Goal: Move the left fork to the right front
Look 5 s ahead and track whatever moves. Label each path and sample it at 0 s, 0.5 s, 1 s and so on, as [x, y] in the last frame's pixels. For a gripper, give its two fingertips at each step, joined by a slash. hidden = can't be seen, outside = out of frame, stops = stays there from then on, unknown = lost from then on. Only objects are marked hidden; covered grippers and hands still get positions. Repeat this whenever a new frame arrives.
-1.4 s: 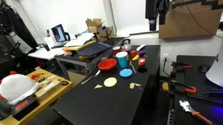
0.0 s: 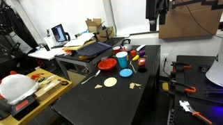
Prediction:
gripper: [160, 25]/[152, 31] [159, 28]/[152, 34] [144, 37]/[136, 45] [129, 42]/[120, 51] [117, 45]/[108, 53] [108, 49]/[99, 57] [102, 53]/[92, 61] [97, 57]/[88, 64] [95, 58]/[87, 66] [94, 62]/[86, 69] [93, 65]/[85, 73]

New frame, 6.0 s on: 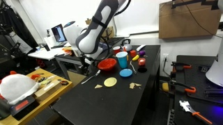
silver fork: [91, 77] [91, 77] [91, 77] [91, 77] [91, 77] [91, 77] [91, 77] [91, 77] [91, 77] [93, 74] [94, 72]
gripper: [94, 67]/[88, 75] [95, 67]/[89, 75] [93, 68]/[88, 76] [92, 68]/[90, 76] [93, 71]/[91, 78] [93, 73]/[92, 80] [93, 73]/[92, 80] [93, 75]/[92, 81] [93, 77]/[92, 79] [94, 75]/[94, 76] [95, 72]/[94, 72]

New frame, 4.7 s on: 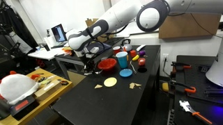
silver fork: [93, 73] [95, 72] [99, 72] [102, 71] [105, 69] [107, 66] [111, 62] [118, 58] [122, 54] [126, 52] [129, 52]
gripper: [94, 73]/[94, 74] [96, 71]/[95, 72] [100, 71]/[100, 72] [103, 72]/[103, 72] [106, 69]/[106, 70] [108, 66]/[107, 67] [112, 62]/[111, 63] [120, 58]/[119, 59] [123, 53]/[123, 54] [126, 51]/[125, 52] [129, 49]/[128, 50]

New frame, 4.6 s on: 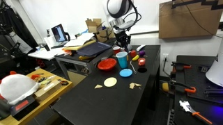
silver fork: [127, 52] [130, 52] [133, 53] [136, 53] [139, 52] [140, 51] [144, 51] [146, 53] [148, 54] [151, 55] [151, 56]
gripper: [127, 51]/[126, 51] [130, 49]/[129, 50] [134, 52]/[133, 52] [137, 54]/[136, 54] [139, 51]/[138, 52] [140, 51]/[139, 51] [144, 52]/[143, 52] [148, 53]/[147, 53] [150, 54]/[150, 55] [151, 54]/[146, 54] [145, 49]/[136, 50]

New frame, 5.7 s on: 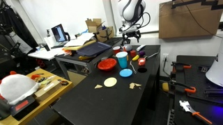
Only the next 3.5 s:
gripper: [138, 42]/[128, 43] [128, 35]/[118, 36] [118, 32]/[108, 34] [111, 30]/[102, 33] [112, 26]/[102, 30] [109, 19]/[100, 24] [105, 14]/[96, 17] [103, 12]/[94, 14]

